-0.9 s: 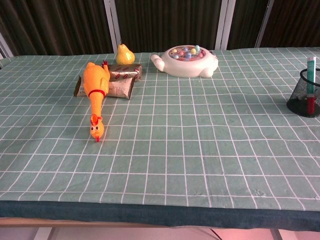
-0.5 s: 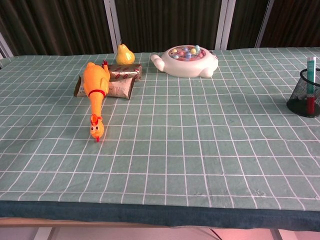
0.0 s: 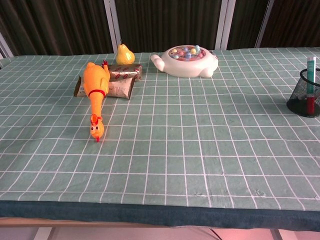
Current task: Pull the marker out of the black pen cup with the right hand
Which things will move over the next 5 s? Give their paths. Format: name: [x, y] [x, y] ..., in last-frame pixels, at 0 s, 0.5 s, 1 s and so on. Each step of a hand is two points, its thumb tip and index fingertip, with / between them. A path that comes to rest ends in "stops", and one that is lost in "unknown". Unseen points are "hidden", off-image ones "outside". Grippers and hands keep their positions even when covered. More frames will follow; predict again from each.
green and white marker with red cap: [311, 86] [311, 86] [311, 86] [311, 86] [311, 86] [311, 86] [311, 86] [311, 86] [313, 85] [313, 77] [301, 47]
right five-fingered robot hand: outside outside outside outside outside [315, 61]/[310, 52] [310, 63]/[305, 58] [308, 63]/[304, 61] [309, 61]/[306, 61] [309, 55]/[305, 55] [291, 25]/[288, 25]

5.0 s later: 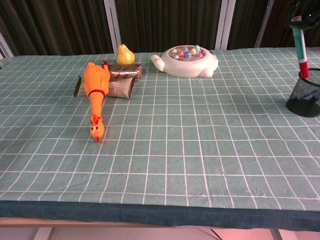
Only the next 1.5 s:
green and white marker with red cap: [301, 47] [263, 60] [253, 79] [240, 88]
right five-fingered robot hand: [291, 25]/[288, 25] [255, 45]/[252, 43] [241, 73]/[238, 70] [243, 94]/[227, 64]

